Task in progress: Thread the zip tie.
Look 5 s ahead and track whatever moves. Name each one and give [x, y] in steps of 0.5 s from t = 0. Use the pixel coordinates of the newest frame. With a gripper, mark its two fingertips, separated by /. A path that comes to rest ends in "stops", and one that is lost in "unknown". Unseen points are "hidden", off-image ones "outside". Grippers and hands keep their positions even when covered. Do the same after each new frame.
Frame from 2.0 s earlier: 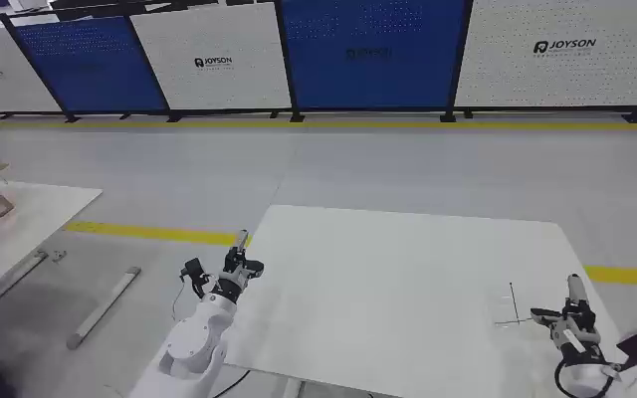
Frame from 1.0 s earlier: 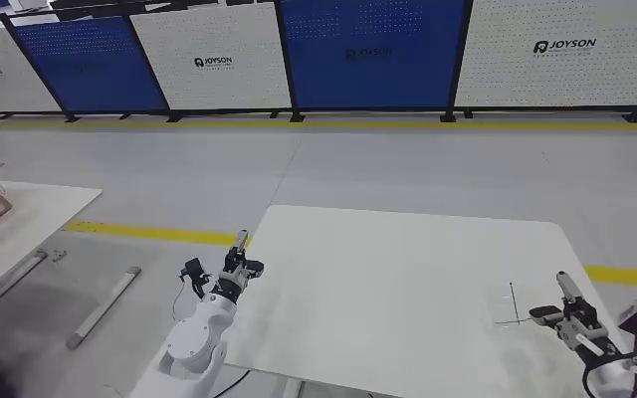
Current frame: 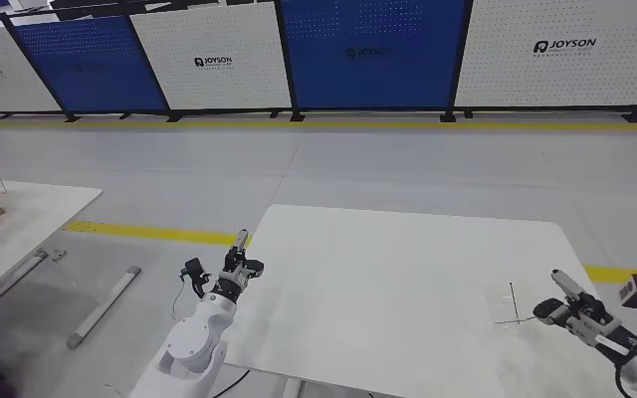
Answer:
robot's right gripper: [555, 272]/[537, 305] [548, 274]/[533, 309] [548, 274]/[533, 309] [567, 279]/[552, 316] [555, 276]/[548, 316] [547, 276]/[565, 317] [533, 281]/[561, 322] [529, 294]/[566, 332] [529, 296]/[571, 335] [518, 301]/[564, 331] [520, 298]/[566, 332]

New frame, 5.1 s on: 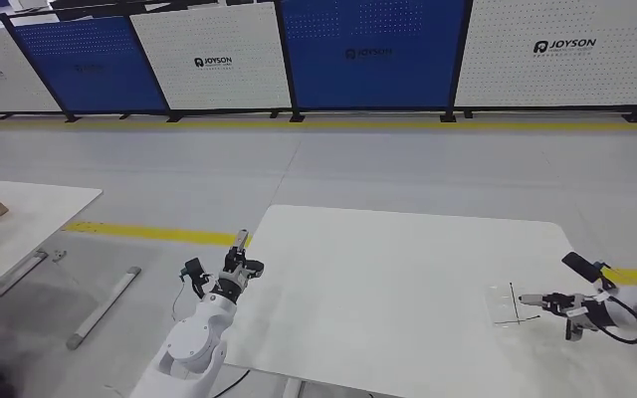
black zip tie: [518, 320] [518, 320] [518, 320] [518, 320] [518, 320] [519, 315] [526, 306] [530, 304] [503, 278] [491, 286] [449, 272]
robot's left gripper: [256, 262]/[244, 229] [256, 262]/[244, 229] [256, 262]/[244, 229] [256, 262]/[244, 229] [256, 262]/[244, 229] [256, 262]/[244, 229] [256, 262]/[244, 229] [256, 262]/[244, 229] [256, 262]/[244, 229] [256, 262]/[244, 229] [270, 251]/[256, 216]
robot's right gripper: [520, 298]/[566, 332] [529, 314]/[548, 326] [531, 313]/[546, 323] [530, 312]/[543, 321] [532, 314]/[537, 317] [537, 313]/[537, 314] [548, 300]/[549, 300] [552, 302]/[552, 302] [523, 276]/[523, 276] [508, 285]/[509, 285] [468, 269]/[469, 269]

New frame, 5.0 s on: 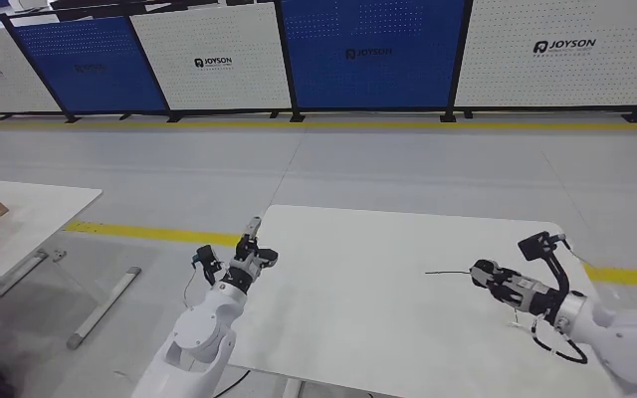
black zip tie: [449, 272] [430, 273] [414, 266] [389, 269] [375, 269] [368, 273] [362, 278] stops
robot's left gripper: [270, 251]/[256, 216] [298, 278]/[296, 236] [325, 299]/[322, 254] [333, 300]/[330, 253] [347, 307]/[339, 255] [349, 307]/[340, 255] [360, 307]/[346, 252] [358, 300]/[341, 245] [361, 302]/[345, 248] [364, 279]/[361, 270] [363, 277]/[363, 277]
robot's right gripper: [468, 269]/[469, 269] [448, 269]/[448, 269] [424, 260]/[425, 260] [408, 265]/[408, 265] [384, 267]/[384, 266] [380, 269]/[380, 268] [366, 276]/[367, 276] stops

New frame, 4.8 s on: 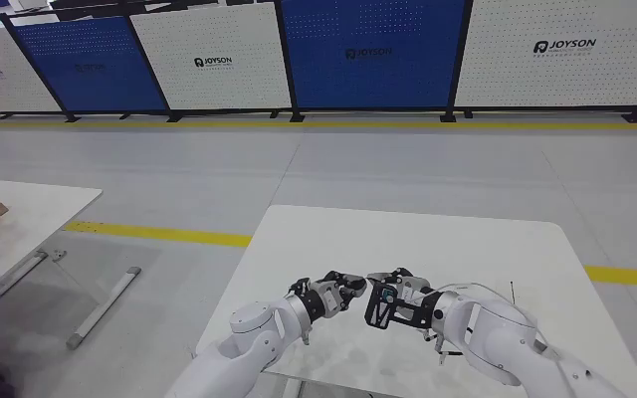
black zip tie: [364, 278] [362, 282] [352, 272] [351, 273] [352, 273] [353, 273] [353, 273] [355, 274] stops
robot's left gripper: [363, 276]/[363, 275] [364, 279]/[364, 278] [351, 267]/[351, 266] [350, 267]/[350, 267] [349, 267]/[349, 267] [351, 266]/[351, 266] [353, 267]/[353, 267] [355, 270]/[355, 270] stops
robot's right gripper: [369, 276]/[369, 275] [366, 288]/[373, 267] [391, 311]/[427, 256] [382, 314]/[418, 262] [378, 299]/[405, 268] [370, 298]/[388, 284] [369, 300]/[385, 291] [370, 293]/[382, 292] [369, 287]/[375, 288] [368, 287]/[373, 289] [369, 289]/[369, 289]

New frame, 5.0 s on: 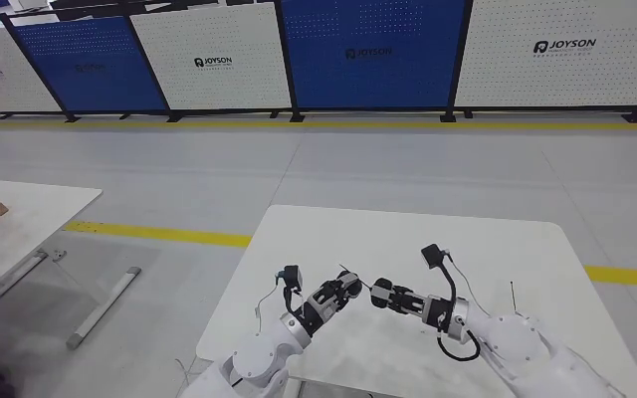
black zip tie: [356, 278] [361, 280] [363, 284] [362, 287] [362, 286] [361, 285] [360, 284] [348, 274] [348, 265] [348, 255] [356, 273]
robot's left gripper: [357, 273]/[357, 272] [357, 283]/[356, 266] [357, 296]/[356, 266] [361, 297]/[357, 267] [365, 284]/[364, 271] [364, 283]/[364, 278] [364, 282]/[364, 281] [351, 271]/[351, 270] [359, 279]/[359, 279] [348, 243]/[348, 243] [358, 270]/[358, 270]
robot's right gripper: [369, 289]/[369, 289] [376, 291]/[376, 291] [374, 297]/[374, 297] [373, 297]/[374, 297] [373, 297]/[374, 297] [373, 297]/[374, 297] [373, 297]/[373, 297] [391, 293]/[395, 293] [410, 294]/[411, 294] stops

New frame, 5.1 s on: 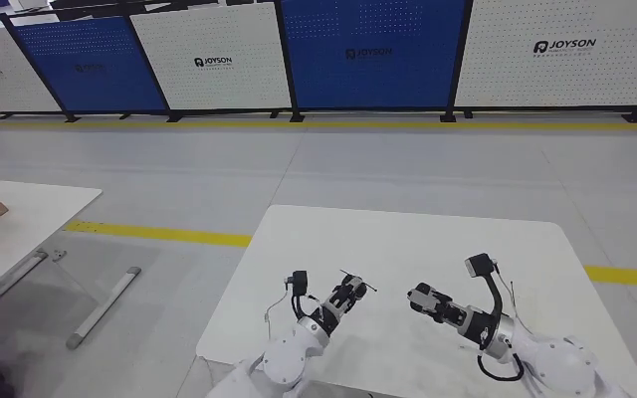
black zip tie: [358, 280] [364, 262] [351, 266] [347, 269] [344, 283] [345, 275] [346, 267] [350, 270] [355, 276] stops
robot's left gripper: [361, 276]/[361, 276] [366, 257]/[366, 257] [353, 261]/[353, 261] [350, 264]/[350, 264] [348, 279]/[348, 279] [351, 259]/[352, 258] [345, 254]/[345, 254] [351, 269]/[351, 269] [359, 275]/[359, 275] stops
robot's right gripper: [410, 294]/[411, 294] [410, 294]/[411, 294] [410, 294]/[411, 294] [410, 294]/[411, 294] [410, 294]/[411, 294] [410, 294]/[411, 294] [410, 294]/[411, 294] [410, 294]/[411, 294] [410, 294]/[411, 294] [408, 295]/[411, 294] [426, 312]/[447, 313]

